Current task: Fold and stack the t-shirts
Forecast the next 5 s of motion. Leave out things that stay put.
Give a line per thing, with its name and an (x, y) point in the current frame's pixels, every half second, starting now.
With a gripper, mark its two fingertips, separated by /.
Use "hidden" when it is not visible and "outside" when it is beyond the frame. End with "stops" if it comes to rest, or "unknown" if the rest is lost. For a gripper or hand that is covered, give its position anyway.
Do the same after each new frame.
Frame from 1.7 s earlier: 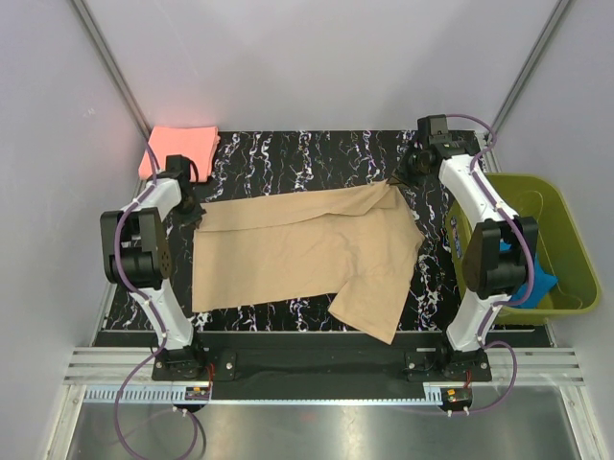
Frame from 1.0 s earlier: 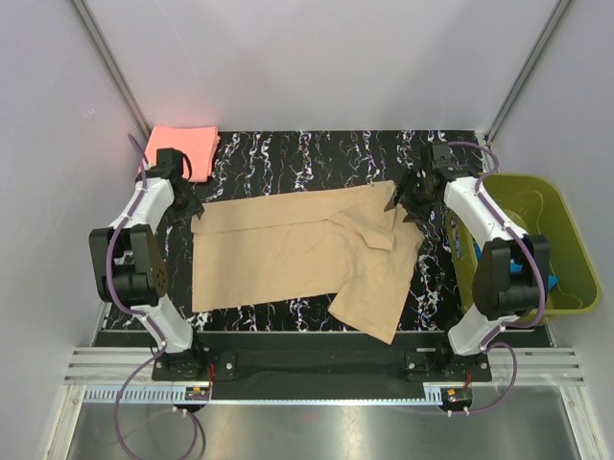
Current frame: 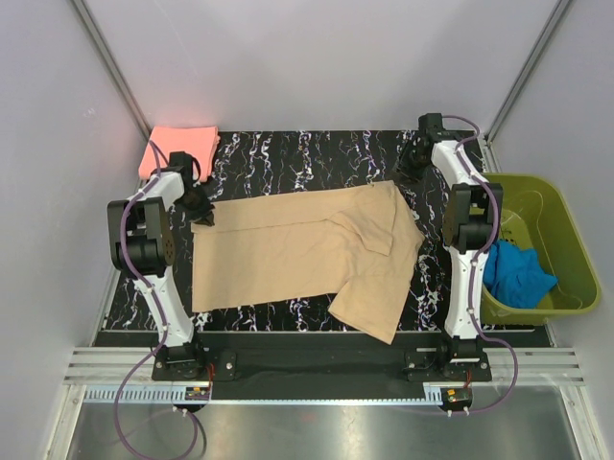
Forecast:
robot's left gripper: (211, 224)/(213, 223) (211, 226)/(213, 225) (210, 226)/(211, 226) (210, 225)/(211, 225) (210, 218)/(212, 216) (221, 226)/(224, 225) (248, 237)/(252, 235) (269, 238)/(275, 237) (288, 236)/(296, 234) (306, 235)/(315, 233) (303, 239)/(312, 238)
robot's right gripper: (389, 178)/(397, 182) (388, 182)/(393, 185) (405, 186)/(405, 186) (413, 183)/(414, 184) (413, 177)/(424, 184) (400, 225)/(403, 227) (395, 245)/(403, 251) (394, 245)/(399, 248) (394, 248)/(399, 253) (395, 245)/(395, 245) (391, 191)/(391, 191)

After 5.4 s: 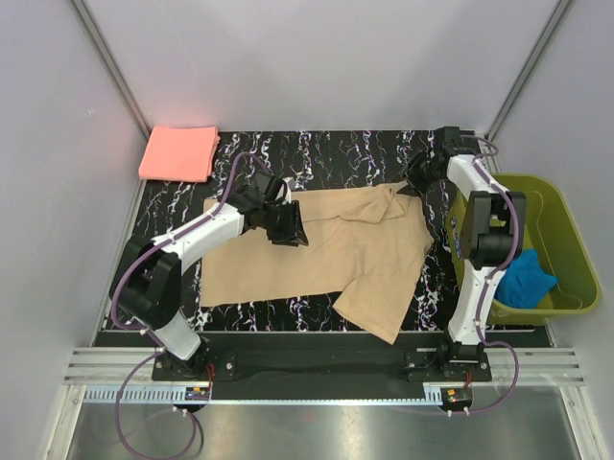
olive green plastic bin: (524, 246) (524, 246) (524, 246) (524, 246) (524, 246) (525, 251) (527, 260) stops
crumpled blue t-shirt: (517, 275) (517, 275) (517, 275) (517, 275) (517, 275) (517, 279) (516, 287) stops
robot's left gripper: (299, 244)/(308, 243) (298, 245)/(307, 244) (291, 251)/(300, 249) (291, 250)/(300, 249) (296, 247)/(305, 245) (304, 238)/(318, 236) (312, 240)/(324, 238) (311, 242)/(323, 240) (310, 245)/(322, 244) (305, 252)/(317, 251) (304, 254)/(316, 252)
robot's right gripper: (390, 183)/(397, 192) (386, 200)/(397, 210) (381, 202)/(387, 209) (379, 198)/(381, 200) (376, 201)/(376, 201) (383, 198)/(383, 198) (386, 192)/(386, 192) (391, 193)/(402, 203) (378, 201)/(391, 208) (376, 196)/(385, 200) (375, 198)/(381, 201)

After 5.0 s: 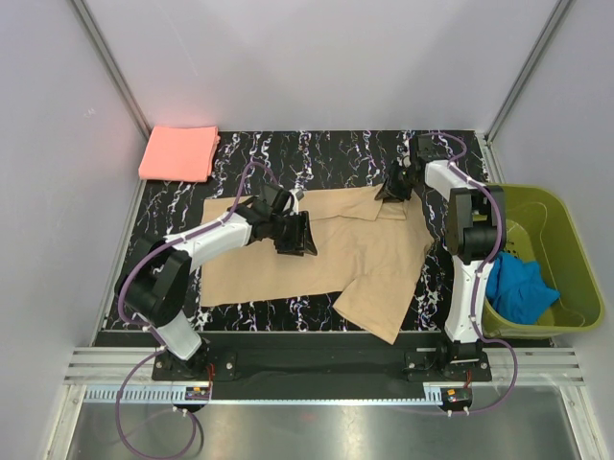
robot's left gripper: (304, 254)/(316, 252) (310, 251)/(323, 249) (340, 221)/(352, 220) (361, 217)/(375, 220) (355, 215)/(374, 219) (357, 215)/(370, 217) (360, 221)/(361, 221) (356, 225)/(357, 225) (351, 236)/(351, 237) (330, 227)/(339, 231) (259, 188)/(270, 188)
robot's right gripper: (376, 199)/(380, 201) (380, 197)/(380, 197) (380, 202)/(380, 202) (376, 203)/(376, 203) (377, 204)/(377, 204) (375, 204)/(375, 204) (381, 211)/(381, 211) (386, 225)/(386, 225) (381, 241)/(381, 241) (379, 242)/(383, 247) (392, 182)/(409, 192)

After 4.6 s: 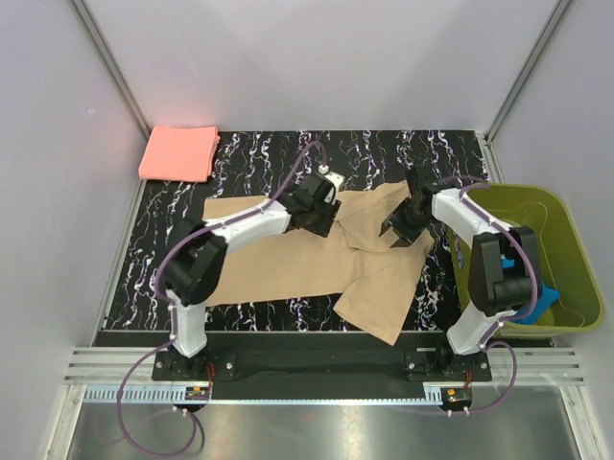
tan t-shirt: (322, 249) (322, 249) (323, 249) (326, 248) (323, 242) (321, 238) (321, 238) (321, 238) (321, 238) (319, 239) (312, 241)
robot's left gripper: (317, 225)/(328, 230) (236, 192)/(245, 191) (224, 206)/(232, 203) (223, 217)/(229, 214) (219, 211)/(226, 208) (204, 212)/(220, 205) (193, 227)/(206, 220) (193, 286)/(202, 277) (201, 296)/(209, 286) (201, 290)/(201, 290) (191, 292)/(191, 292)
robot's right gripper: (381, 236)/(391, 246) (397, 187)/(412, 196) (407, 187)/(416, 191) (420, 189)/(420, 189) (414, 180)/(414, 180) (393, 166)/(406, 173) (376, 179)/(396, 185) (366, 224)/(387, 228) (372, 237)/(393, 242) (375, 253)/(394, 257) (393, 284)/(405, 288)

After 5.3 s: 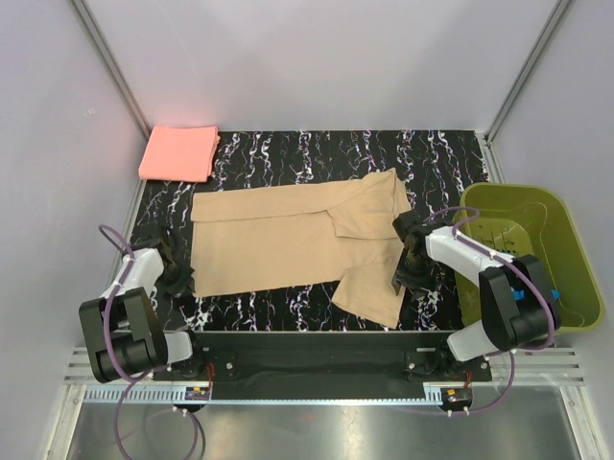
tan t-shirt: (309, 241) (309, 241) (309, 242) (310, 243) (307, 232) (304, 221) stops
robot's left gripper: (191, 292)/(191, 292) (190, 292)/(190, 292) (190, 292)/(190, 292) (187, 295)/(187, 295) (181, 278)/(181, 278) (181, 240)/(181, 240) (189, 234)/(189, 234) (186, 240)/(193, 233) (199, 219)/(214, 211) (235, 243)/(238, 241) (233, 247)/(236, 245)
robot's right gripper: (399, 293)/(412, 298) (397, 295)/(404, 298) (398, 295)/(398, 295) (410, 287)/(410, 287) (411, 247)/(411, 247) (399, 202)/(399, 202) (396, 207)/(396, 207) (393, 203)/(398, 205) (358, 200)/(370, 203) (320, 237)/(320, 237) (324, 224)/(324, 224)

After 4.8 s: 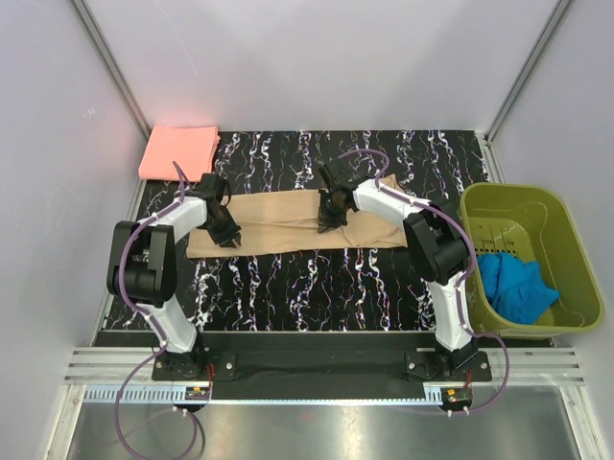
tan t-shirt: (304, 219) (304, 219) (304, 219) (304, 219) (302, 218) (301, 218) (301, 218) (302, 216) (304, 212) (317, 214) (320, 217)
robot's left gripper: (235, 245)/(239, 243) (232, 247)/(234, 245) (236, 245)/(239, 243) (237, 239)/(239, 238) (234, 241)/(236, 240) (227, 241)/(230, 239) (219, 237)/(222, 236) (209, 244)/(212, 242) (207, 249)/(209, 249) (255, 268)/(257, 268) (260, 257)/(279, 253)
robot's right gripper: (320, 231)/(320, 231) (324, 215)/(324, 215) (326, 212)/(326, 212) (328, 227)/(328, 227) (325, 207)/(325, 207) (350, 208)/(357, 208) (393, 230)/(401, 231) (404, 235)/(409, 236) (414, 219)/(414, 219) (416, 184)/(416, 184) (407, 166)/(422, 170)

